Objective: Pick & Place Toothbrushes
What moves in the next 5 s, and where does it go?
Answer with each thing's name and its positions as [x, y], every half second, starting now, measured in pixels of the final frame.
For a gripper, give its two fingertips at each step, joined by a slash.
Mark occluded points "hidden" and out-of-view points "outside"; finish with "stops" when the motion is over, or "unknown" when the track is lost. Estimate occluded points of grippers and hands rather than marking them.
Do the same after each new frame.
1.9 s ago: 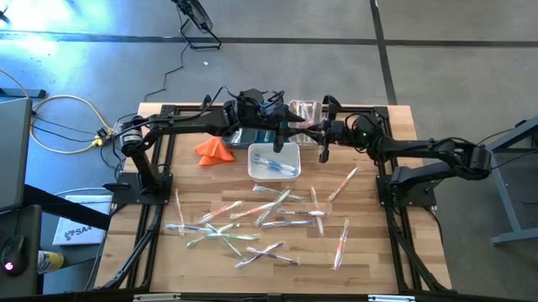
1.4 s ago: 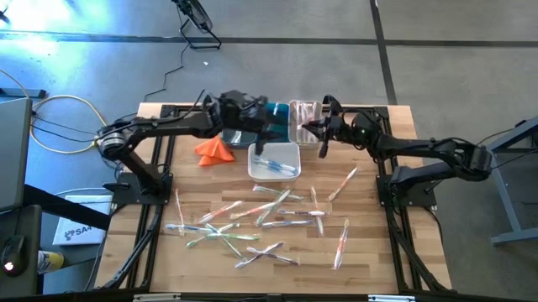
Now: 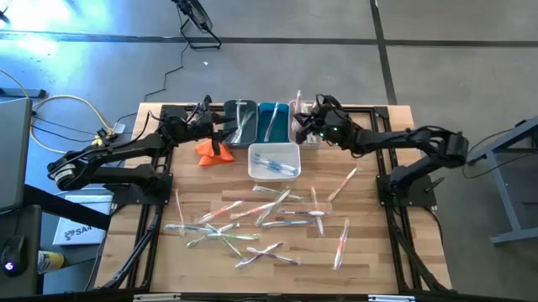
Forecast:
robot's right gripper: [295, 114]/[295, 114] [295, 120]/[295, 119] [296, 120]/[296, 120] [295, 120]/[300, 117] [300, 119]/[304, 117] [298, 116]/[302, 115] [298, 114]/[300, 113] [295, 125]/[295, 124] [290, 140]/[290, 140] [286, 155]/[287, 154] [285, 165]/[285, 165]

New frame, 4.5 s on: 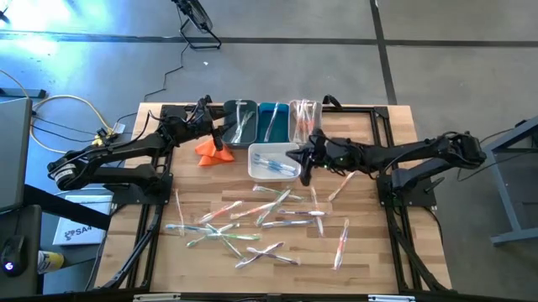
robot's right gripper: [286, 155]/[287, 154] [285, 165]/[285, 165] [284, 164]/[284, 164] [297, 174]/[297, 174] [281, 183]/[281, 182] [292, 184]/[292, 183] [304, 199]/[304, 199] [311, 207]/[311, 207] [309, 207]/[310, 202] [307, 213]/[308, 206] [309, 216]/[309, 210]

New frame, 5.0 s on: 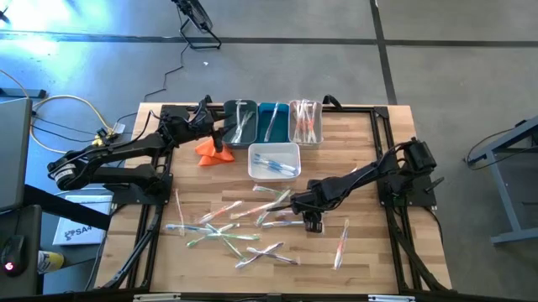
purple wrapped toothbrush: [302, 212] [301, 211] [301, 211] [297, 196] [293, 179] [288, 161] [279, 132] [274, 115] [272, 109] [272, 112] [272, 116]
robot's right gripper: [309, 216]/[309, 210] [309, 214]/[309, 211] [309, 214]/[309, 212] [305, 209]/[305, 207] [298, 186]/[299, 185] [292, 165]/[293, 163] [277, 132]/[278, 131] [275, 120]/[276, 119] [271, 111]/[272, 111] [272, 118]/[273, 118] [274, 122]/[275, 122]

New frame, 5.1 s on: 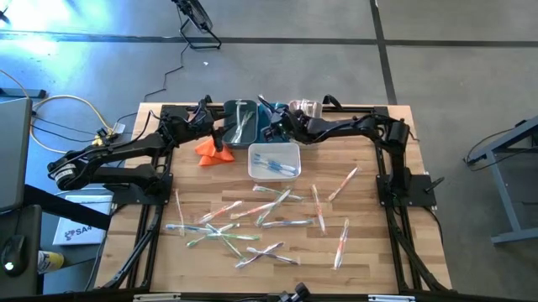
robot's right gripper: [272, 123]/[274, 122] [272, 123]/[278, 120] [272, 121]/[275, 119] [270, 122]/[271, 122] [266, 124]/[266, 123] [255, 140]/[256, 139] [253, 145]/[254, 145] [260, 144]/[260, 143] [271, 147]/[271, 147] [285, 164]/[285, 164] [293, 183]/[293, 183]

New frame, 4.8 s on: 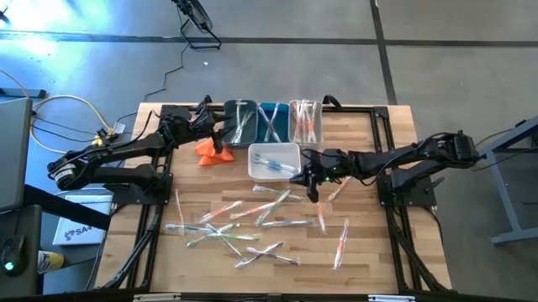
robot's right gripper: [290, 180]/[290, 180] [298, 190]/[298, 189] [302, 192]/[302, 192] [302, 192]/[302, 192] [299, 188]/[299, 188] [291, 185]/[291, 185] [289, 184]/[289, 183] [292, 198]/[292, 198] [288, 214]/[288, 214] [294, 213]/[294, 213] [293, 213]/[294, 210]

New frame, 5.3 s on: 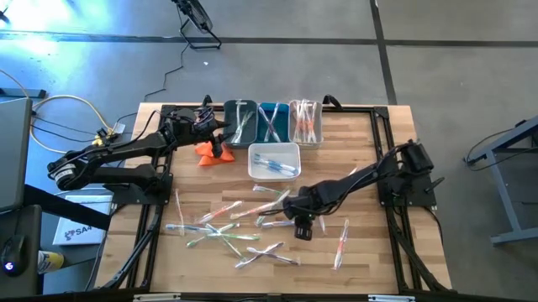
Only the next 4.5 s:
blue wrapped toothbrush: [288, 223] [288, 223] [288, 223] [287, 220] [288, 211] [291, 200] [293, 189] [284, 166] [276, 146] [274, 149]
robot's left gripper: [232, 124]/[235, 132] [232, 124]/[235, 132] [231, 125]/[235, 132] [231, 125]/[234, 133] [231, 125]/[234, 133] [231, 125]/[234, 133] [231, 126]/[234, 133] [231, 125]/[234, 133] [232, 122]/[235, 130] [233, 112]/[237, 121]
robot's right gripper: [297, 224]/[298, 218] [299, 224]/[300, 219] [299, 222]/[300, 217] [300, 221]/[300, 220] [300, 223]/[300, 222] [302, 223]/[303, 222] [293, 191]/[293, 190] [286, 167]/[286, 167] [287, 153]/[287, 153] [284, 154]/[285, 153]

